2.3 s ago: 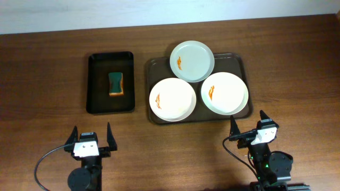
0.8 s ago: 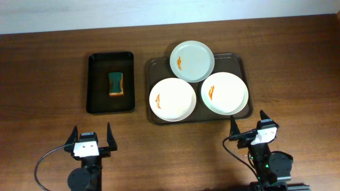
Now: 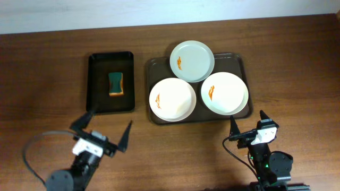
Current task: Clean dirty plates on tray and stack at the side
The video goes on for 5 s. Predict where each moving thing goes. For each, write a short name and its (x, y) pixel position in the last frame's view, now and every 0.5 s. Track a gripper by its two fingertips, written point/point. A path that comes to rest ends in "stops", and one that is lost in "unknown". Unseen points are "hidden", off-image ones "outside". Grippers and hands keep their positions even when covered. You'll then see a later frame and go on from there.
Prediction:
robot's left gripper: (95, 101)/(127, 116) (99, 79)/(125, 83) (104, 74)/(127, 70) (107, 88)/(124, 85) (117, 93)/(117, 93) (106, 92)/(126, 90) (115, 88)/(115, 87) (113, 82)/(117, 82) (106, 77)/(124, 75) (109, 76)/(121, 74) (100, 87)/(123, 84)

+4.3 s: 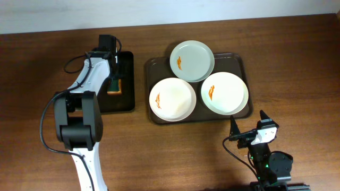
green and orange sponge: (114, 83) (112, 85) (110, 88) (111, 89) (110, 80) (109, 65) (108, 50) (108, 50) (110, 65) (112, 57) (109, 49)
robot's left gripper: (108, 76)/(122, 74) (113, 81)/(114, 81) (102, 95)/(121, 94) (104, 94)/(120, 95) (111, 93)/(117, 93) (105, 51)/(105, 51) (108, 58)/(108, 58) (106, 56)/(106, 56) (106, 52)/(106, 52) (107, 56)/(107, 56) (114, 73)/(114, 73)

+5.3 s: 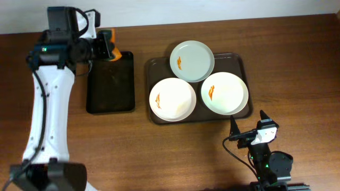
green and orange sponge: (112, 46) (158, 82) (176, 98) stops
robot's left gripper: (114, 45)/(114, 45) (183, 99)/(183, 99) (169, 96)/(185, 95) (135, 86)/(160, 80) (137, 86)/(161, 81) (137, 86)/(161, 81) (137, 86)/(161, 81) (137, 86)/(161, 81) (140, 87)/(159, 84) (160, 98)/(175, 96) (164, 98)/(179, 96)
robot's right gripper: (233, 116)/(260, 111) (233, 116)/(260, 111) (233, 116)/(260, 111) (227, 117)/(253, 108) (227, 125)/(254, 97) (193, 79)/(198, 79) (195, 91)/(198, 91) (192, 98)/(196, 98) stops

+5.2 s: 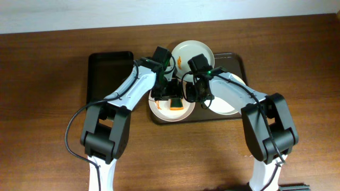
green and orange sponge: (176, 98) (173, 98) (162, 99) (144, 92) (157, 102) (151, 98) (145, 88) (127, 83) (112, 84) stops
pale pink plate: (172, 100) (172, 100) (171, 99) (168, 99) (168, 100) (166, 98) (164, 96) (166, 97) (170, 98) (175, 87) (181, 67)
cream white plate: (224, 93) (224, 93) (224, 93) (219, 95) (219, 95) stops
large dark brown tray: (199, 89) (199, 89) (198, 89) (194, 89) (194, 89) (193, 89) stops
robot's left gripper: (169, 99)/(182, 98) (176, 100)/(176, 100) (166, 101)/(166, 101) (143, 93)/(143, 93) (159, 104)/(159, 104) (147, 98)/(147, 98) (145, 86)/(145, 86) (109, 75)/(109, 75) (103, 82)/(126, 75) (102, 76)/(124, 70) (102, 76)/(124, 70)
robot's right gripper: (193, 98)/(194, 98) (194, 98)/(194, 98) (194, 98)/(194, 98) (190, 99)/(190, 99) (191, 98)/(191, 98) (189, 99)/(189, 99) (187, 97)/(187, 97) (190, 98)/(190, 98) (190, 97)/(190, 97) (200, 74)/(200, 74) (196, 57)/(196, 57)

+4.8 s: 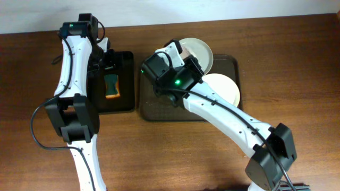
pale pink plate: (178, 66) (186, 67) (270, 64) (292, 64) stops
pale grey-green plate: (191, 58) (191, 58) (189, 60) (189, 60) (166, 79) (167, 90) stops
robot's left gripper: (102, 76)/(124, 70) (102, 76)/(124, 70) (102, 76)/(124, 70) (102, 76)/(124, 70) (102, 76)/(124, 70) (102, 76)/(124, 70) (102, 76)/(124, 70) (108, 89)/(118, 87) (110, 77)/(110, 77) (101, 92)/(122, 89) (110, 98)/(110, 98)
robot's right gripper: (196, 59)/(196, 59) (204, 60)/(204, 60) (300, 70)/(302, 72) (196, 58)/(218, 57) (191, 74)/(191, 74) (188, 88)/(188, 88) stops

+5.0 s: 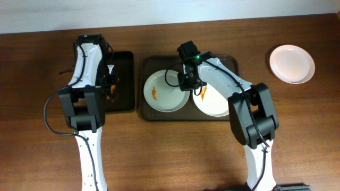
green and orange sponge: (108, 89) (108, 89) (108, 72) (108, 59) (104, 57) (98, 56) (98, 62) (114, 77) (143, 85) (160, 89) (166, 88)
robot's left gripper: (110, 98)/(110, 98) (109, 92)/(111, 91) (107, 65)/(107, 65) (102, 52)/(102, 52) (107, 53)/(107, 53) (115, 71)/(115, 71) (99, 56)/(99, 56) (95, 56)/(95, 56) (159, 81)/(159, 81) (156, 88)/(165, 87) (167, 89)/(167, 89)

